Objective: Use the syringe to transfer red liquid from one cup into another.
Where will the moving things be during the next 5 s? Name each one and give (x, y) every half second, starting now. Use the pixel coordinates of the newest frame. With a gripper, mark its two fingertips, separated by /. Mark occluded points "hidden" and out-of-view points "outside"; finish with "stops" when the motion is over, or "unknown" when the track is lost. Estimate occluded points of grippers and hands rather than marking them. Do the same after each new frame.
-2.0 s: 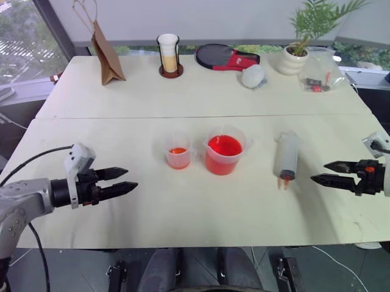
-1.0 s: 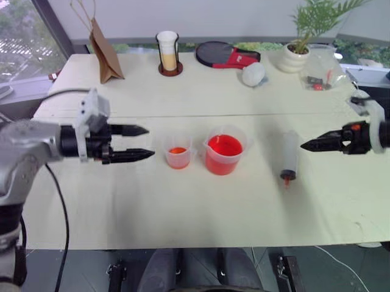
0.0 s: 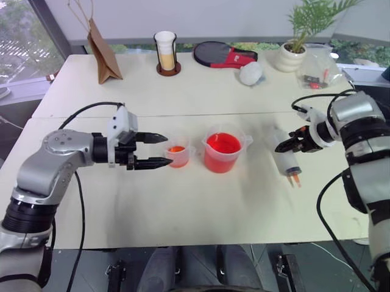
clear plastic syringe: (285, 153) (266, 41) (235, 99) (229, 110) (228, 109) (231, 108) (231, 102) (218, 102) (227, 87) (179, 72) (160, 97)
left gripper: (174, 161)/(169, 139) (159, 123)/(152, 102) (182, 100)/(178, 76) (219, 79)/(216, 50) (236, 75)/(236, 66) (239, 72)/(239, 66) (239, 61)/(239, 55) (216, 59)/(213, 29) (150, 80)/(141, 63) (147, 79)/(136, 61) (145, 60)/(133, 39)
right gripper: (274, 151)/(288, 149) (258, 43)/(269, 44) (225, 107)/(239, 97) (218, 117)/(232, 108) (218, 116)/(232, 108) (221, 116)/(234, 107) (220, 114)/(234, 106) (208, 119)/(222, 109) (217, 103)/(231, 93) (169, 89)/(184, 78) (154, 114)/(166, 102)

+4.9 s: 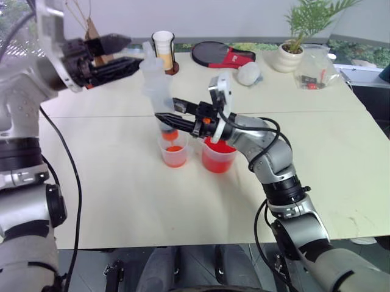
clear plastic syringe: (160, 97) (160, 97) (161, 98) (162, 99) (163, 103) (166, 111) (166, 110) (210, 91) (253, 73) (288, 90) (292, 146)
left gripper: (144, 61)/(132, 40) (148, 57)/(137, 32) (152, 58)/(144, 39) (155, 58)/(151, 47) (158, 63)/(157, 56) (162, 77)/(160, 71) (163, 79)/(160, 73) (168, 96)/(164, 83) (174, 112)/(169, 93) (180, 129)/(174, 105) (185, 136)/(180, 114)
right gripper: (154, 114)/(166, 102) (152, 114)/(166, 102) (153, 114)/(167, 103) (155, 115)/(168, 104) (156, 118)/(168, 108) (158, 123)/(170, 113) (158, 119)/(170, 108) (201, 97)/(213, 89) (244, 75)/(256, 71) (278, 88)/(290, 88) (281, 143)/(293, 142)

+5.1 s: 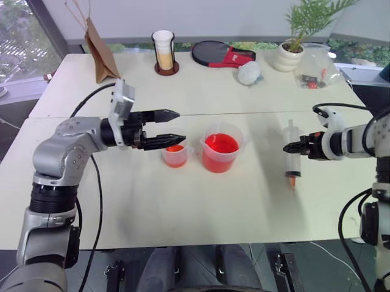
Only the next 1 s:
left gripper: (186, 137)/(180, 115) (186, 137)/(180, 116) (158, 136)/(147, 119)
right gripper: (282, 149)/(294, 148) (274, 151)/(293, 151) (296, 127)/(309, 127)

